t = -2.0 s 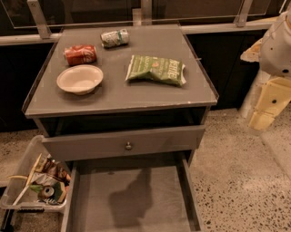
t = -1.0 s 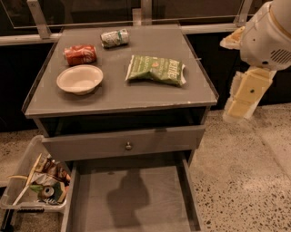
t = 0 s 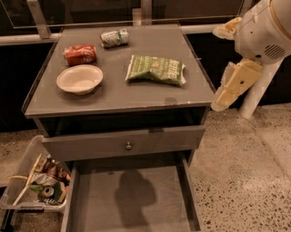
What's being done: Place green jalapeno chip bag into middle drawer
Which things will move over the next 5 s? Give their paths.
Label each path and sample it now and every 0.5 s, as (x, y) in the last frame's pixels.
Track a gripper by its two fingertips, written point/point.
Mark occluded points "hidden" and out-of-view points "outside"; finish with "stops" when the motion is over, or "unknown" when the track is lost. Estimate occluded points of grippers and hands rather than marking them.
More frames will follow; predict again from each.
robot gripper: (213, 32)/(216, 108) (194, 36)/(195, 104) (175, 40)/(175, 99) (168, 44)/(167, 97) (166, 43)/(164, 92) (167, 39)/(164, 86) (163, 42)/(160, 86) (159, 48)/(156, 86) (155, 53)/(152, 87) (152, 60)/(152, 78) (151, 64)/(151, 74)

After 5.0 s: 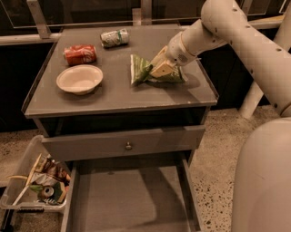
green jalapeno chip bag: (157, 71) (156, 70) (160, 70) (167, 69) (174, 68) (179, 87) (180, 118) (178, 123) (171, 136) (164, 151) (161, 159)
robot gripper: (151, 64)/(151, 74) (151, 62)/(151, 72) (156, 59)/(155, 69) (163, 54)/(161, 66) (170, 50)/(167, 62) (175, 70)/(173, 83) (176, 103)/(176, 115) (176, 108)/(175, 120) (169, 123)/(168, 134) (162, 139)/(161, 148) (159, 150)/(159, 157)

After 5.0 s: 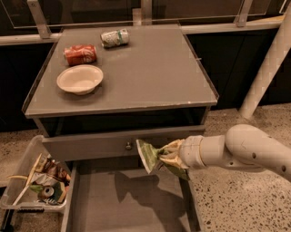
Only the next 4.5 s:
green jalapeno chip bag: (161, 159) (160, 160) (159, 167) (159, 177) (157, 181) (153, 184) (151, 189) (150, 189) (149, 191) (149, 192)
robot gripper: (159, 150)/(159, 157) (158, 151)/(157, 159) (156, 158)/(156, 165) (153, 168)/(153, 175) (151, 173)/(151, 179) (149, 177)/(149, 183) (147, 182)/(148, 188) (147, 181)/(148, 190) (148, 177)/(147, 195) (148, 175)/(147, 198)

